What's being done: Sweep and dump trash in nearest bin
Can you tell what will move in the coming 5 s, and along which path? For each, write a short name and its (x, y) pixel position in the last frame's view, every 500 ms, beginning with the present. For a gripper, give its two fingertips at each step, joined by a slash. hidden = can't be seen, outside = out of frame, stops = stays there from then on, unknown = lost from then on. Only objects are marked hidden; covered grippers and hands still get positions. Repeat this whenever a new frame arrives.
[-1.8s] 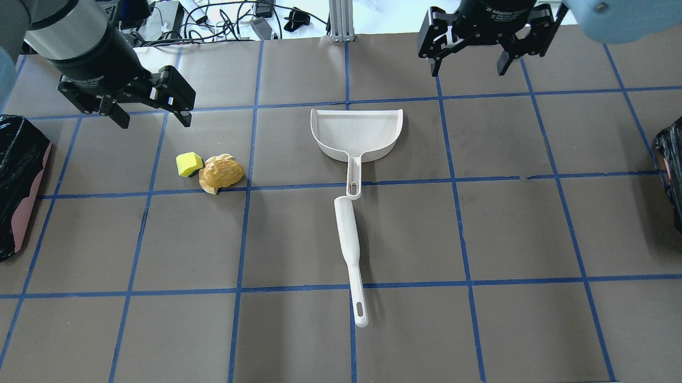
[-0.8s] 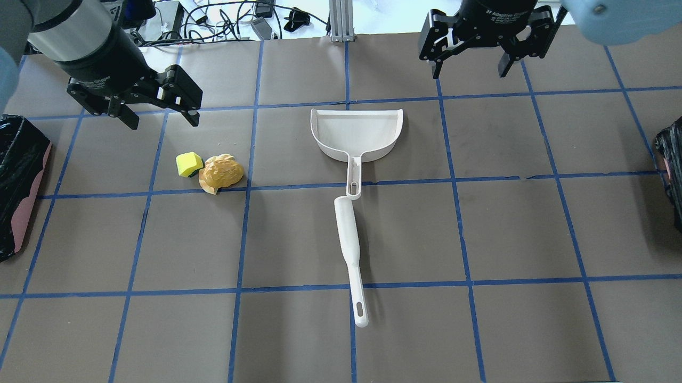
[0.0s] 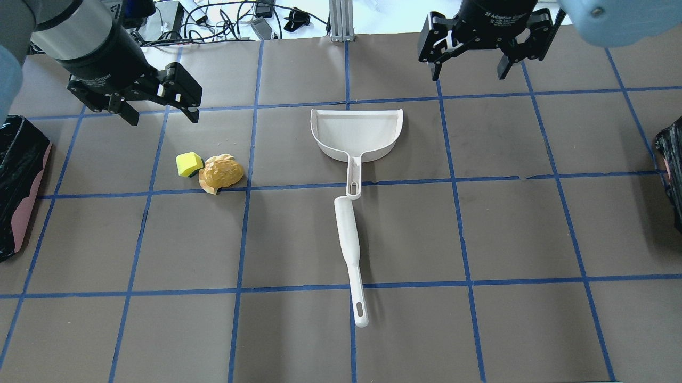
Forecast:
white dustpan: (356, 139) (356, 139) (356, 139) (356, 139) (356, 139) (356, 139) (356, 139) (356, 139) (362, 139) (369, 136) (344, 99)
robot's left gripper: (141, 122)/(196, 119) (146, 115)/(198, 113) (167, 95)/(216, 92) (213, 75)/(261, 74) (271, 89)/(315, 85) (311, 113)/(352, 110) (330, 146)/(369, 147) (336, 167)/(375, 172) (340, 183)/(372, 187) (351, 185)/(365, 187) (328, 149)/(342, 151)
robot's right gripper: (437, 75)/(498, 74) (436, 83)/(497, 82) (435, 86)/(495, 85) (423, 108)/(484, 105) (366, 188)/(427, 182) (358, 254)/(415, 248) (355, 275)/(405, 266) (341, 289)/(388, 280) (338, 298)/(381, 288) (339, 307)/(380, 299) (336, 310)/(374, 304)

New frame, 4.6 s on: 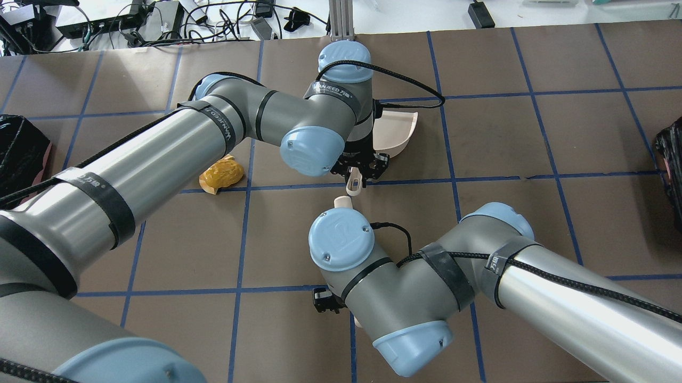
white dustpan: (369, 135) (339, 92) (259, 76) (190, 85) (136, 116) (119, 139) (129, 151) (136, 156) stops
white hand brush: (352, 257) (352, 257) (351, 258) (352, 257) (354, 253) (350, 246) (307, 240) (280, 234) (261, 229) (243, 222) (232, 218)
robot's left gripper: (351, 183)/(365, 185) (318, 141)/(333, 143) (229, 112)/(242, 115) (120, 117)/(131, 124) (53, 133)/(57, 144) (36, 137)/(36, 149) (57, 135)/(53, 147) (74, 142)/(68, 153) (78, 146)/(73, 157) (78, 146)/(73, 157) (71, 144)/(66, 155)
robot's right gripper: (338, 307)/(379, 300) (336, 310)/(374, 304) (339, 311)/(372, 305) (350, 310)/(362, 308) (348, 306)/(361, 306) (322, 293)/(334, 299) (274, 275)/(283, 283) (234, 258)/(240, 267) (213, 251)/(218, 261) (199, 241)/(203, 251) (189, 241)/(194, 250)

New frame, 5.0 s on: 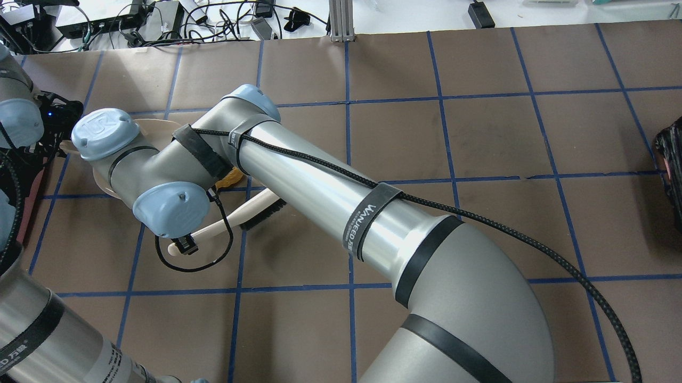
white hand brush: (232, 218) (223, 216) (216, 213) (209, 209) (195, 203) (178, 194) (174, 189) (175, 186) (180, 177) (218, 158) (291, 191)
golden-brown bread roll: (224, 173) (224, 173) (224, 173) (221, 173) hidden (166, 154) hidden hidden hidden (155, 154) (151, 144)
robot's right gripper: (189, 241)/(194, 250) (182, 240)/(188, 249) (175, 236)/(182, 244) (172, 234)/(179, 242) (167, 238)/(177, 243) (162, 238)/(173, 240) (142, 237)/(155, 237) (146, 232)/(159, 232) (176, 229)/(188, 229) (220, 201)/(232, 202) (298, 246)/(312, 246)

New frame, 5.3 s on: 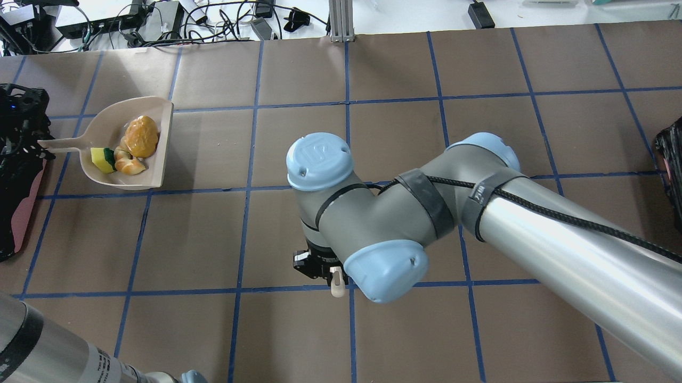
white dustpan: (121, 143) (46, 128) hidden hidden hidden hidden hidden hidden hidden (0, 98) (59, 57)
white hand brush: (331, 227) (353, 255) (354, 259) stops
yellow sponge piece: (103, 160) (24, 154) hidden hidden hidden hidden hidden hidden hidden hidden hidden
golden-brown bread roll: (142, 136) (61, 119) hidden hidden hidden hidden hidden hidden hidden hidden hidden
small croissant: (127, 161) (53, 149) hidden hidden hidden hidden hidden hidden hidden hidden hidden
robot's left gripper: (57, 146)/(53, 158) outside outside outside outside outside outside outside outside outside outside
robot's right gripper: (332, 282)/(345, 280) (352, 309)/(366, 307) (351, 311)/(364, 310) (349, 310)/(362, 310) (345, 308)/(363, 309) (334, 301)/(368, 302) (316, 261)/(358, 261) (311, 239)/(367, 238) (366, 186)/(426, 181) (461, 130)/(525, 124) (476, 126)/(540, 120)

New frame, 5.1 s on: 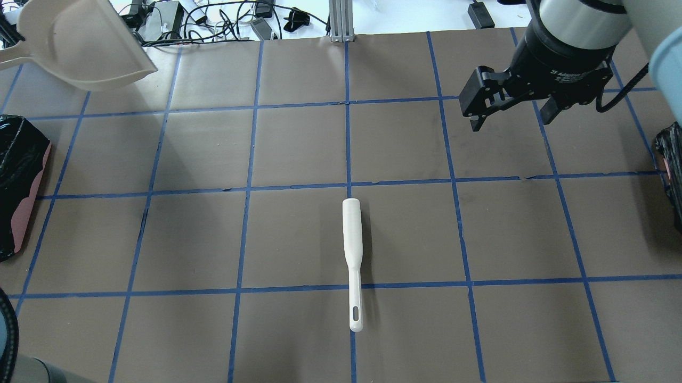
white dustpan: (78, 44) (172, 50) (264, 58) (317, 99) (342, 122) (353, 135) (357, 135) stops
robot's left gripper: outside (112, 82)/(125, 90) (225, 118)/(240, 122) (290, 157)/(305, 160) (320, 179)/(335, 181) (333, 187)/(348, 189) (340, 185)/(354, 187) (340, 187)/(354, 188) (340, 187)/(354, 189) (345, 189)/(359, 190) (336, 183)/(374, 181)

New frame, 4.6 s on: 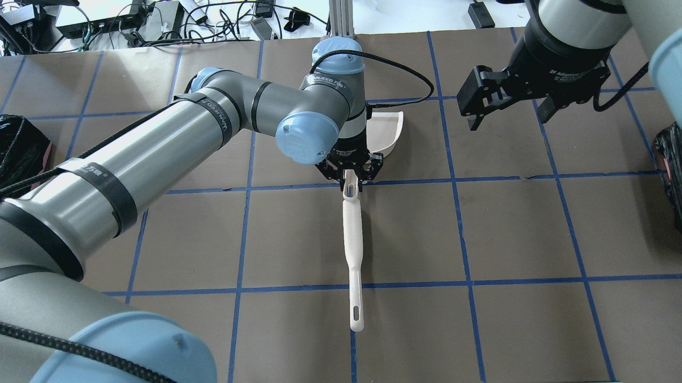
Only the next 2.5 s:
robot's left gripper: (346, 189)/(360, 190) (335, 180)/(374, 178) (276, 131)/(318, 128) (186, 95)/(235, 93) (142, 106)/(197, 103) (136, 123)/(192, 118)

